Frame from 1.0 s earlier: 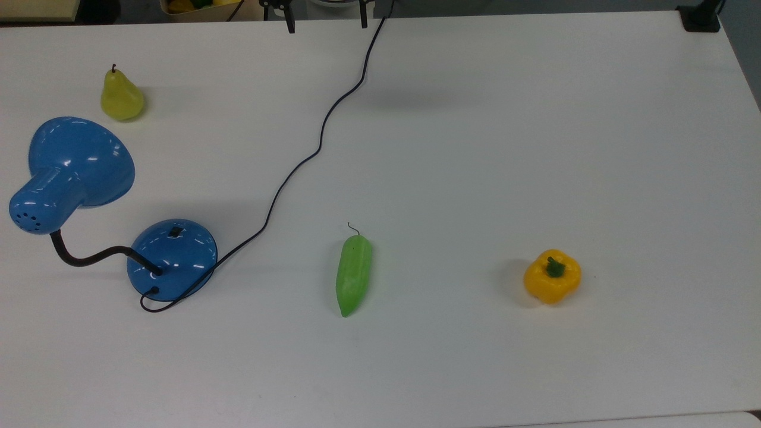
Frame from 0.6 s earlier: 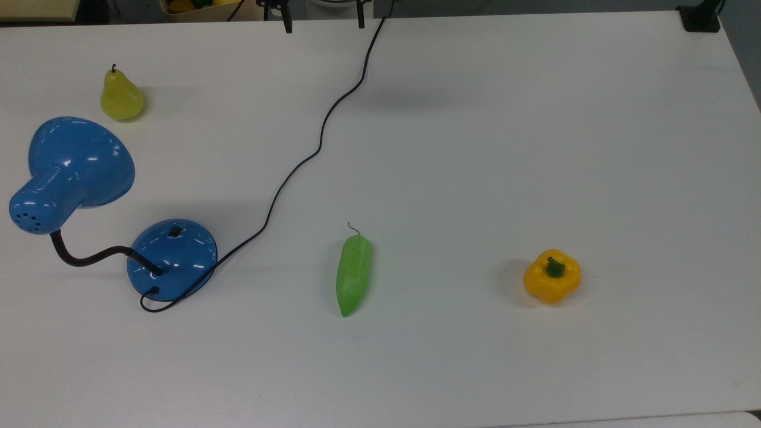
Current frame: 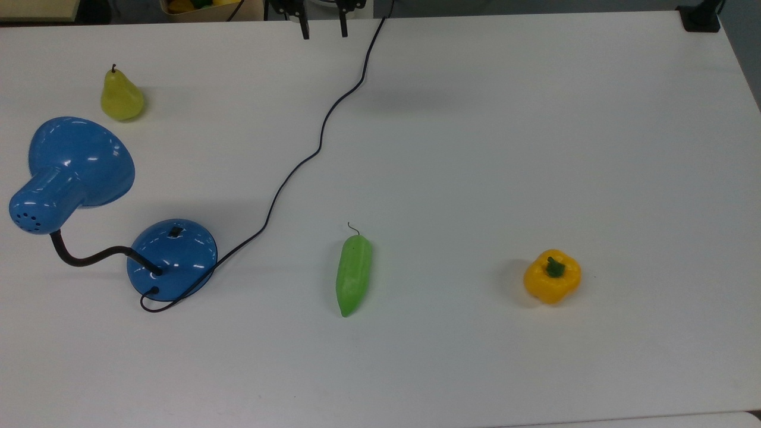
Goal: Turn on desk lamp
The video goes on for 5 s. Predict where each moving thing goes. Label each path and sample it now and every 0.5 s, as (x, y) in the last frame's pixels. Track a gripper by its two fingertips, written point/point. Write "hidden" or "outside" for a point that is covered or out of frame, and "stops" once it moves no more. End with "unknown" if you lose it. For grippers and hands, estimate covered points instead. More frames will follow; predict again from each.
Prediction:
gripper: (307, 35)/(343, 33) (324, 35)/(327, 35) (326, 38)/(327, 38) (304, 54)/(305, 54) (256, 101)/(257, 101) (228, 146)/(229, 146) (199, 182)/(200, 182) (176, 204)/(177, 205) (170, 216)/(170, 216) (167, 222)/(168, 222) (165, 229)/(166, 229)

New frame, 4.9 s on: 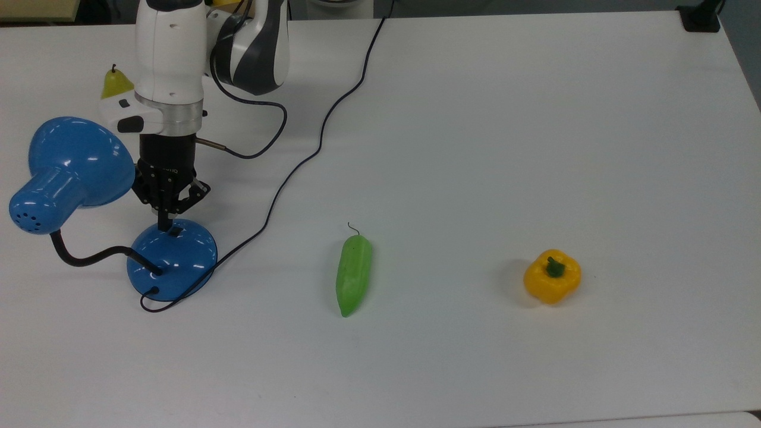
gripper: (165, 228)/(165, 228) (165, 231)/(166, 231) (166, 232)/(166, 232) (166, 232)/(166, 233) (166, 233)/(167, 233) (167, 233)/(167, 233) (175, 230)/(176, 231) (196, 201)/(200, 202) (225, 141)/(255, 146) (228, 53)/(285, 62) (297, 20)/(360, 27)

